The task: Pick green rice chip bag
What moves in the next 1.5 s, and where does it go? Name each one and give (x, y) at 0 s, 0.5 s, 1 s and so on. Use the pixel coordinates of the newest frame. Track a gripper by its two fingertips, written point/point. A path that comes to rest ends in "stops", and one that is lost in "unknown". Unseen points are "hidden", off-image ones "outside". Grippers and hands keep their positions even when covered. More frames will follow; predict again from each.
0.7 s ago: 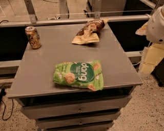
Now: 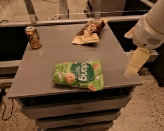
robot gripper: (128, 76)/(125, 36) (103, 81)/(102, 46) (84, 86)/(86, 54) (75, 82)/(76, 61)

